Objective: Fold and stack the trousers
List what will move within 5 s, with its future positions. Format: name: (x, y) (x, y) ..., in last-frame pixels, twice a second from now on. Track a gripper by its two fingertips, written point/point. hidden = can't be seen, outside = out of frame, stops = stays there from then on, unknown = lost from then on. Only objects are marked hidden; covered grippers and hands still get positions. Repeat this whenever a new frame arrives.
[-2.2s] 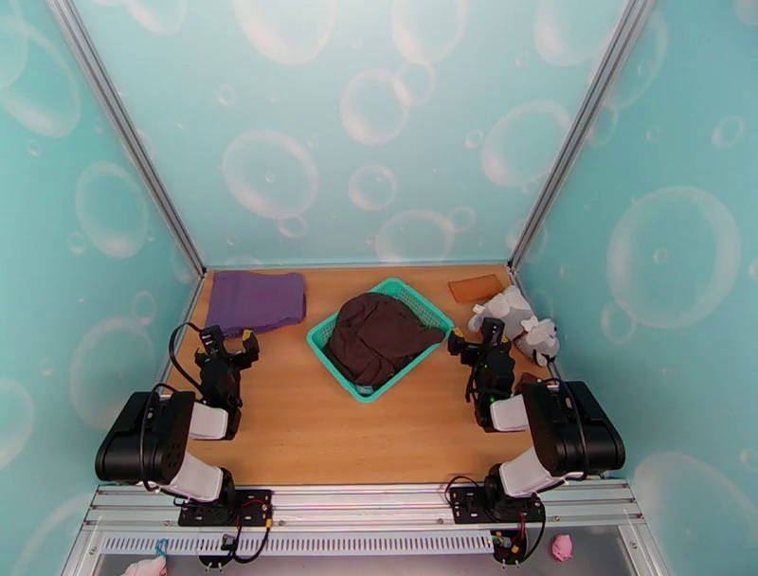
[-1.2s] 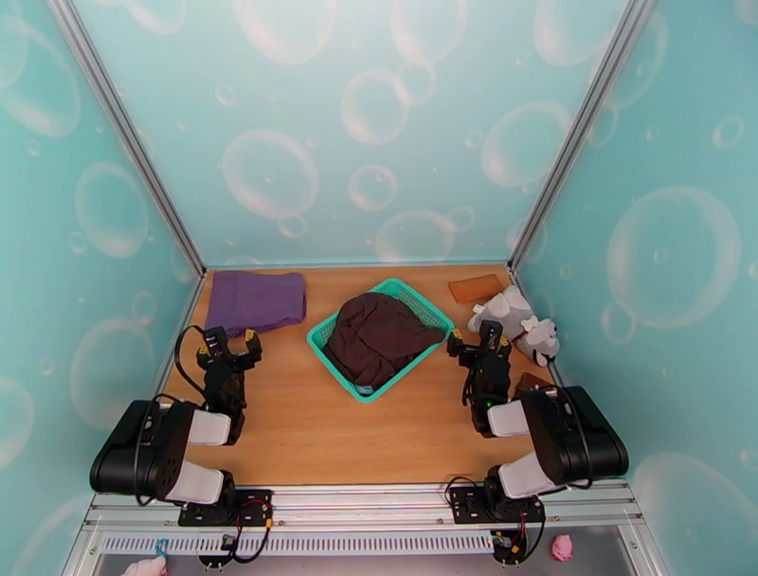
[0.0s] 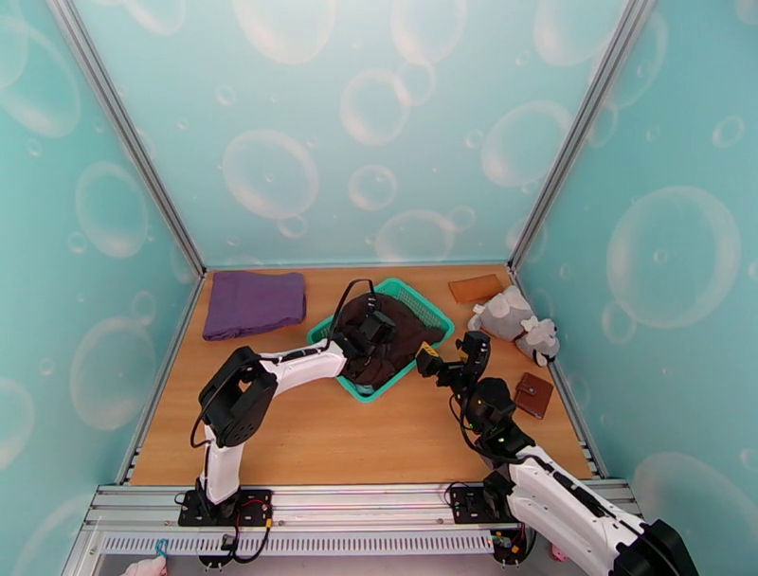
dark brown trousers: (377, 339) (379, 330) (347, 280) (238, 276) (167, 285) (181, 300) (205, 325) (218, 343) (231, 361) (236, 361) (261, 371)
green plastic basket: (380, 339) (380, 339) (380, 339) (380, 339) (380, 339) (380, 339) (382, 325) (384, 302) (386, 278) (378, 277) (377, 278)
light teal garment: (379, 340) (379, 340) (379, 340) (379, 340) (379, 340) (379, 340) (380, 325) (383, 300) (385, 275) (377, 274) (374, 275)
left gripper: (380, 335)/(393, 344) (380, 312)/(386, 316) (315, 242)/(323, 242) (166, 219)/(175, 215) (88, 221)/(98, 216) (121, 235)/(131, 231) (154, 262)/(164, 258) (169, 286)/(178, 282) (184, 309)/(192, 306) (197, 302)/(205, 300) (253, 297)/(261, 296)
right gripper: (424, 344)/(465, 348) (425, 342)/(467, 348) (423, 343)/(466, 349) (391, 359)/(431, 355) (355, 376)/(391, 355) (339, 378)/(358, 361) (334, 355)/(342, 347) (332, 320)/(339, 316) (329, 286)/(336, 284) (317, 284)/(336, 281) (352, 276)/(392, 276)

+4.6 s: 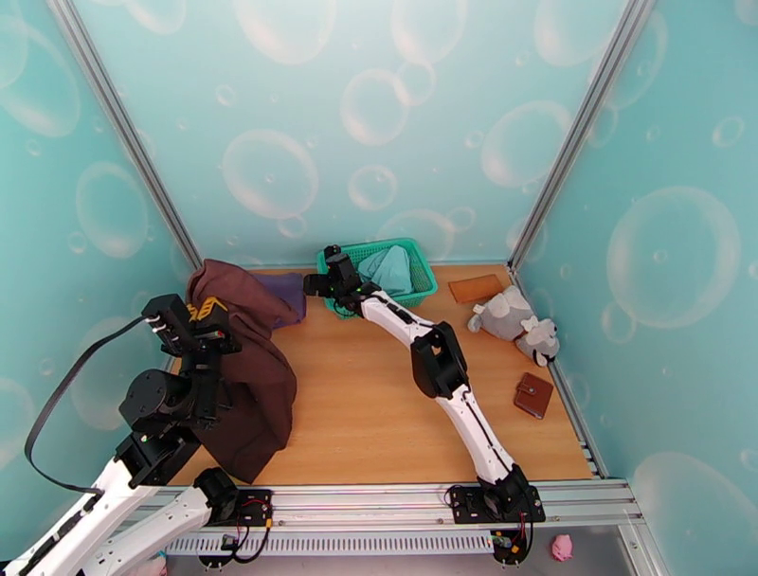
dark brown trousers: (239, 363) (267, 373) (326, 397) (360, 415) (352, 414) (352, 412) (352, 409) (350, 407) (350, 409) (351, 411) (371, 407)
left gripper: (205, 301)/(213, 298) (265, 296)/(272, 295) (332, 320)/(372, 335) (296, 377)/(334, 380) (317, 389)/(348, 399) (331, 362)/(348, 368) (343, 339)/(349, 341) (346, 329)/(352, 333) (343, 335)/(349, 339) (330, 335)/(349, 345) (329, 368)/(358, 383)
right gripper: (307, 281)/(339, 280) (364, 275)/(405, 275) (423, 333)/(462, 335) (411, 333)/(450, 332) (381, 353)/(416, 352) (384, 350)/(420, 346) (386, 348)/(421, 341) (385, 351)/(412, 339) (380, 354)/(400, 346) (386, 351)/(396, 347) (419, 345)/(426, 343)

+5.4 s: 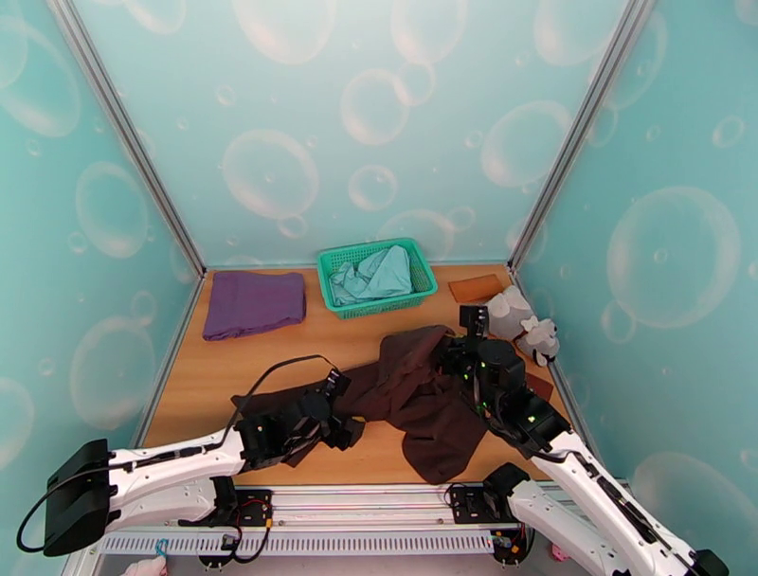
dark brown trousers: (391, 404) (402, 386) (416, 382) (386, 382) (361, 378) (367, 385) (361, 390) (355, 394) (349, 398) (338, 396) (326, 395)
left gripper: (336, 404)/(365, 421) (338, 412)/(344, 417) (304, 372)/(311, 373) (274, 341)/(280, 343) (246, 315)/(253, 318) (310, 405)/(343, 415) (282, 388)/(306, 395) (253, 370)/(268, 375) (225, 352)/(231, 354) (195, 348)/(201, 350) (165, 344)/(171, 346)
right gripper: (443, 344)/(450, 341) (461, 320)/(468, 316) (477, 336)/(485, 331) (418, 339)/(427, 338) (381, 329)/(398, 331) (441, 320)/(480, 329) (432, 333)/(470, 339) (424, 345)/(460, 349) (416, 358)/(450, 359) (417, 370)/(444, 369) (418, 382)/(438, 378)

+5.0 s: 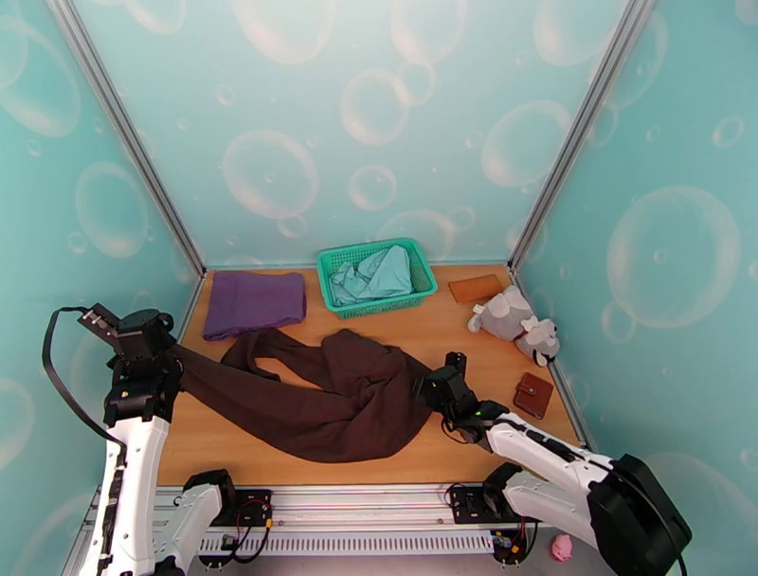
dark brown trousers: (326, 395) (330, 391) (335, 387) (340, 394) (341, 405) (339, 407) (339, 407) (339, 407) (339, 407) (346, 391) (346, 390)
left gripper: (165, 344)/(171, 346) (165, 352)/(171, 354) (165, 360)/(171, 362) (141, 375)/(168, 368) (143, 367)/(194, 352) (208, 339)/(246, 338) (237, 351)/(271, 358) (237, 340)/(267, 344) (259, 352)/(265, 354) (239, 331)/(245, 333) (220, 331)/(225, 333)
right gripper: (418, 382)/(438, 378) (447, 375)/(461, 373) (476, 369)/(484, 368) (489, 376)/(514, 377) (471, 368)/(517, 374) (423, 359)/(460, 360) (375, 361)/(410, 357) (412, 329)/(438, 329) (418, 345)/(425, 344) (455, 315)/(462, 313) (476, 321)/(483, 319)

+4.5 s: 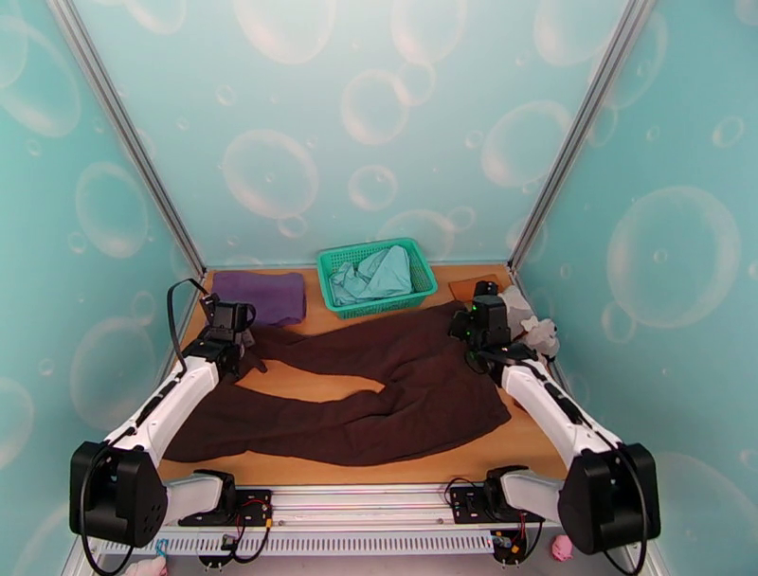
left gripper: (239, 331)/(245, 333) (220, 331)/(225, 333) (208, 344)/(214, 346) (213, 351)/(219, 353) (207, 334)/(226, 333) (220, 329)/(248, 330) (242, 345)/(264, 347) (254, 353)/(263, 355) (241, 342)/(247, 344) (208, 328)/(214, 330) (175, 319)/(181, 322)
right gripper: (455, 315)/(462, 313) (476, 321)/(483, 319) (483, 323)/(490, 321) (467, 327)/(474, 325) (449, 314)/(472, 316) (418, 307)/(454, 311) (395, 332)/(429, 333) (388, 343)/(420, 342) (385, 345)/(417, 344) (386, 344)/(417, 343) (389, 341)/(419, 340)

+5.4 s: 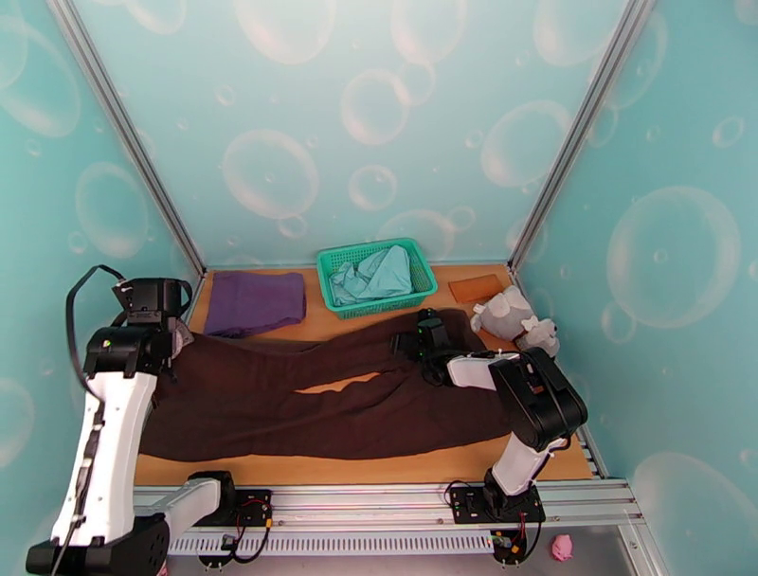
left gripper: (173, 326)/(179, 328) (181, 328)/(187, 331) (184, 315)/(191, 314) (197, 275)/(233, 269) (268, 364)/(299, 367) (274, 382)/(304, 386) (258, 369)/(288, 372) (232, 338)/(267, 339) (184, 321)/(212, 312) (179, 316)/(203, 307) (189, 320)/(209, 312)
right gripper: (393, 340)/(422, 339) (397, 341)/(424, 340) (405, 341)/(431, 340) (387, 351)/(423, 348) (380, 416)/(406, 409) (375, 453)/(395, 434) (380, 432)/(402, 412) (400, 332)/(434, 331) (392, 348)/(424, 345) (387, 349)/(418, 347) (384, 351)/(415, 348)

